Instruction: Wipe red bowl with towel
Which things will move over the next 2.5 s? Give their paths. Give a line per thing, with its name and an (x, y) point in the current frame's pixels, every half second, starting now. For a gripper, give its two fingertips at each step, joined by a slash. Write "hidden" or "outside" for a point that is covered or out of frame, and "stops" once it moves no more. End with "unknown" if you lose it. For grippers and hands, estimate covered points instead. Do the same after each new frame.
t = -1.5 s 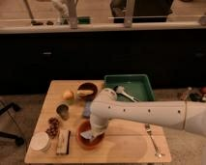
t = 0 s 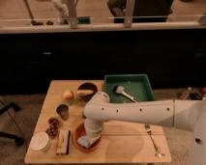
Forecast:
light blue towel: (84, 142) (87, 137) (84, 135) (81, 139) (81, 143) (88, 143)
robot's right gripper: (90, 142)/(89, 140) (93, 135)/(92, 133) (88, 131)/(87, 129) (83, 134)/(81, 133) (82, 141)/(81, 140) (94, 139)/(93, 137)

